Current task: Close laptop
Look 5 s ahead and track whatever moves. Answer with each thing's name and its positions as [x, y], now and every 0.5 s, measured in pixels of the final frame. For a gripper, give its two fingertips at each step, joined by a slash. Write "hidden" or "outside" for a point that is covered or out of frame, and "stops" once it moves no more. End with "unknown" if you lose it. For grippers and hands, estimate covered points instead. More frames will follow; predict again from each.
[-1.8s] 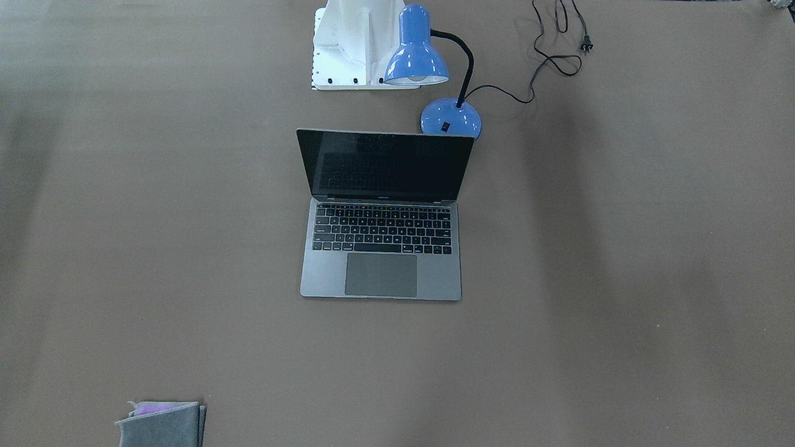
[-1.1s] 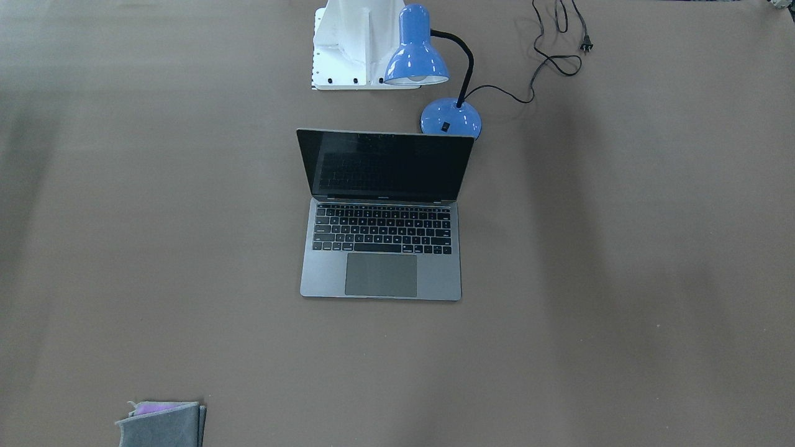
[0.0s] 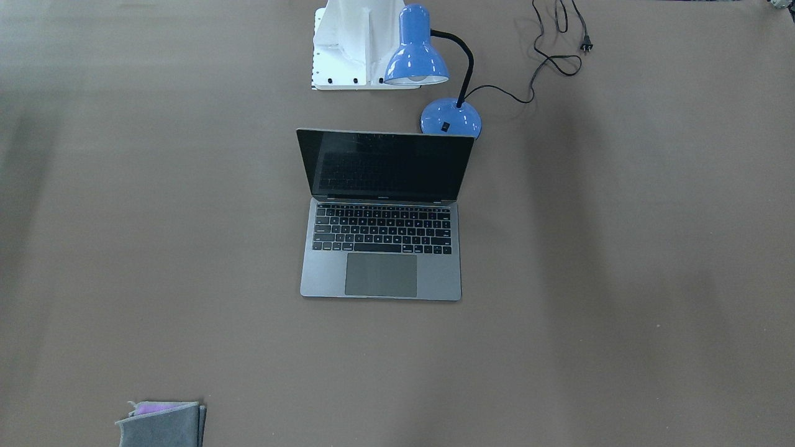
silver laptop: [384, 215] [384, 215] [384, 215] [384, 215] [384, 215] [384, 215] [384, 215] [384, 216] [384, 221] [384, 229] [383, 239]
robot's left gripper: outside outside [755, 187]/[715, 189] [613, 181]/[586, 184] [535, 162]/[535, 162] [492, 144]/[492, 144] [460, 125]/[460, 125] [438, 126]/[438, 126] [429, 137]/[429, 137] [424, 169]/[424, 169] [423, 193]/[423, 193]
robot's right gripper: outside outside [27, 193]/outside [176, 149]/[143, 153] [226, 111]/[226, 111] [267, 95]/[267, 95] [300, 95]/[300, 95] [320, 121]/[320, 121] [331, 144]/[331, 144] [328, 165]/[328, 165] [339, 192]/[339, 192]

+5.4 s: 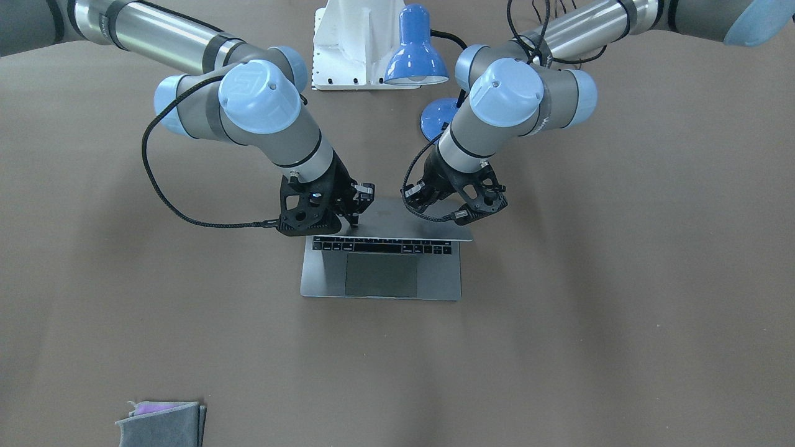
robot's left gripper: [417, 211]/[417, 211] [427, 242]/[427, 242] [437, 259]/[437, 259] [440, 269]/[440, 269] [445, 278]/[445, 278] [440, 279]/[440, 279] [435, 268]/[432, 269] [531, 248]/[501, 253] [676, 201]/[627, 205] [770, 164]/[723, 168] outside/[762, 168]
robot's right gripper: [356, 220]/[356, 220] [365, 246]/[365, 246] [352, 264]/[352, 264] [347, 275]/[347, 275] [352, 278]/[352, 278] [349, 282]/[349, 282] [339, 286]/[338, 286] [253, 284]/[225, 283] [88, 276]/[29, 285] outside outside

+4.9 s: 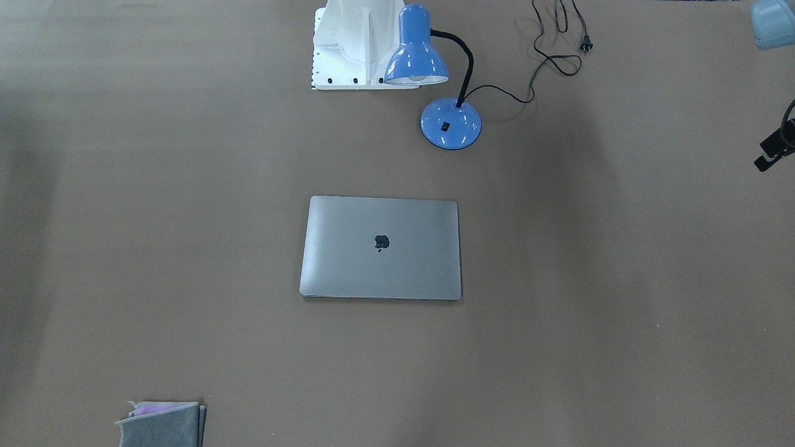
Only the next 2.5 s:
robot's left gripper: outside/[760, 168] outside outside stops

